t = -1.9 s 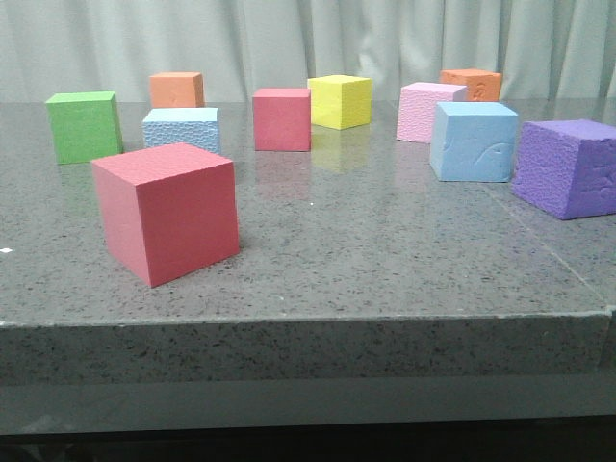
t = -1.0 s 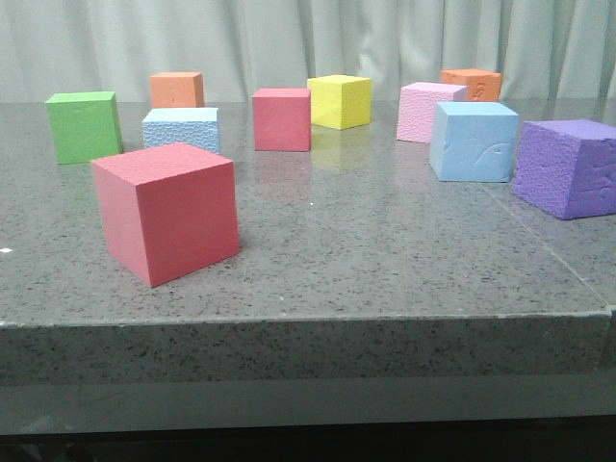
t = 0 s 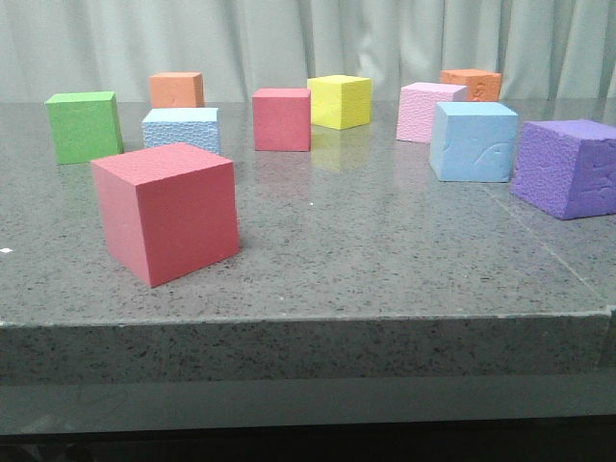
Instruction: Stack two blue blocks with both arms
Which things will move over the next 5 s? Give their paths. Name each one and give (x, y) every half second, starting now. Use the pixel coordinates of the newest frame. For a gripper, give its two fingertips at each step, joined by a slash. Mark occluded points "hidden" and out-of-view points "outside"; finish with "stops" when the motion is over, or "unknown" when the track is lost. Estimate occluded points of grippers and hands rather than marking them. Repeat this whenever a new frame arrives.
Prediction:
smooth light blue block: (474, 142) (474, 142) (474, 142) (474, 142) (474, 142) (474, 142) (474, 142) (474, 142) (474, 141) (461, 142) (375, 150)
right gripper: outside outside outside outside outside outside outside outside (435, 110)/(519, 106) (426, 135)/(486, 123) (338, 142)/(402, 130)

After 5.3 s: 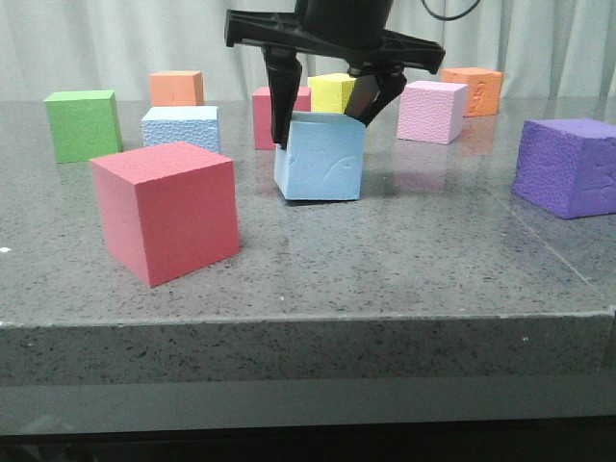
left gripper: outside outside outside outside outside outside outside outside outside (141, 78)/(229, 71) (145, 140)/(232, 135)
right gripper: (281, 146)/(346, 134) (256, 91)/(350, 97) (234, 22)/(328, 39) (217, 2)/(306, 25) outside outside outside outside outside outside outside

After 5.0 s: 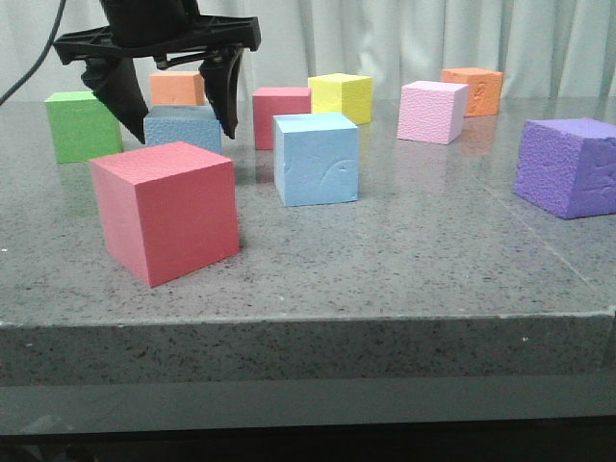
textured light blue block: (184, 144) (199, 87) (234, 41) (290, 43) (297, 71) (300, 76) (303, 80) stops
left gripper: (145, 142)/(232, 138) (162, 76)/(242, 76) (197, 21)/(274, 25) (248, 22)/(331, 25) (256, 49)/(339, 56) (259, 57)/(346, 61) (262, 65)/(353, 65) (262, 65)/(354, 65) outside outside outside

